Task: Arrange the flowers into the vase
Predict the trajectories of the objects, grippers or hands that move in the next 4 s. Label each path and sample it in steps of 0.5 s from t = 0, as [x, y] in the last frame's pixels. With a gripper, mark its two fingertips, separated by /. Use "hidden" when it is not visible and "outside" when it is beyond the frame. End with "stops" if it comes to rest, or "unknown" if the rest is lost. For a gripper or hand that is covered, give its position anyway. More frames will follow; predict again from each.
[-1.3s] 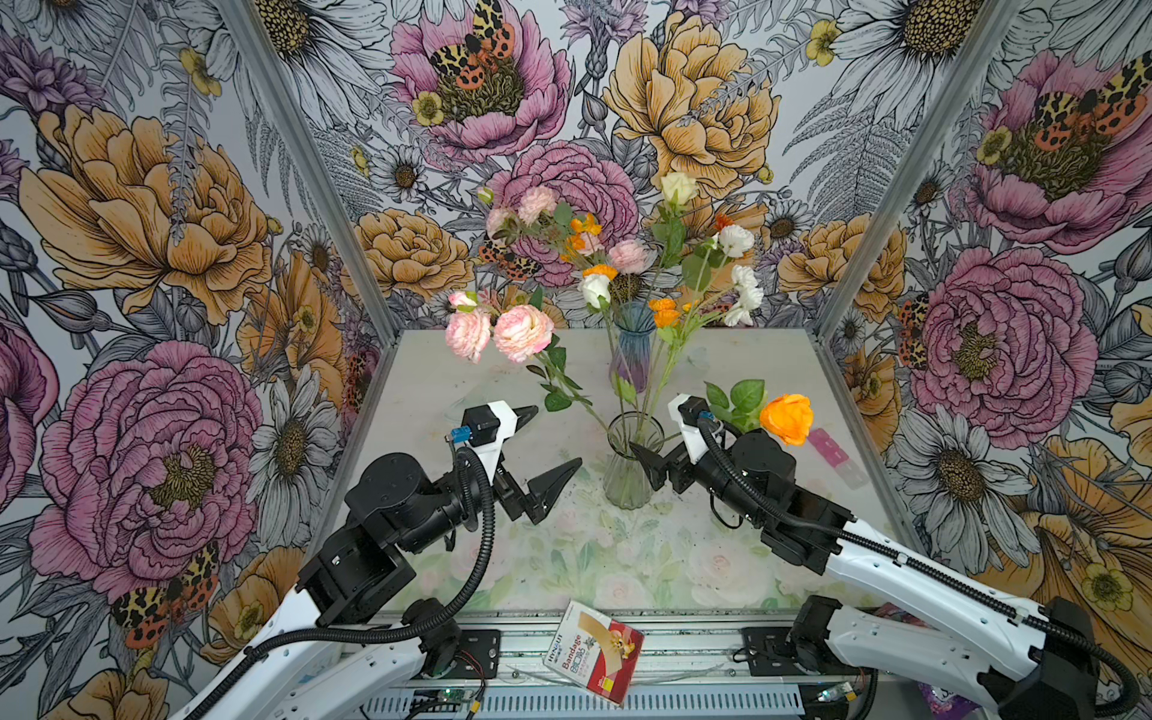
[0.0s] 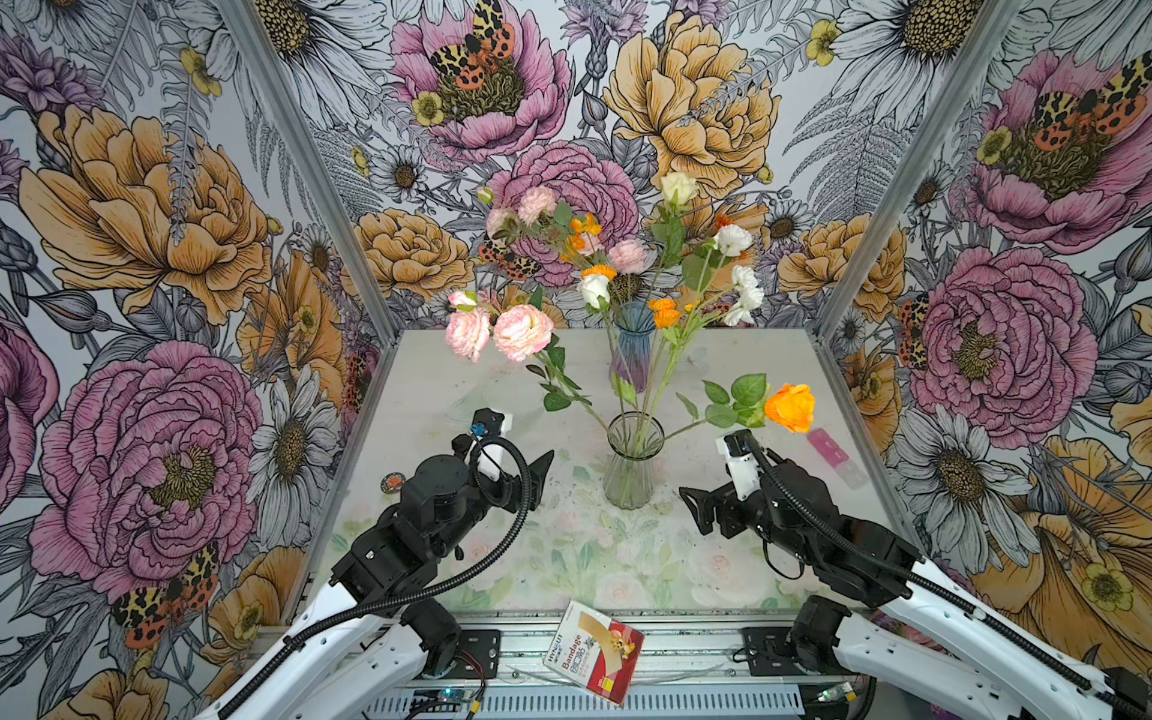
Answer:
robot's left gripper: [502, 432]/[552, 453] [432, 459]/[484, 447] [404, 453]/[453, 436] [393, 435]/[440, 420] [411, 423]/[459, 415] [419, 427]/[468, 422] [409, 427]/[457, 416] [423, 422]/[469, 414] [435, 416]/[480, 412]
robot's right gripper: [681, 490]/[725, 468] [714, 487]/[764, 480] [780, 467]/[825, 492] [806, 450]/[846, 478] [791, 428]/[830, 446] [756, 423]/[799, 427] [777, 421]/[826, 429] [750, 428]/[794, 429] [745, 415]/[789, 416]

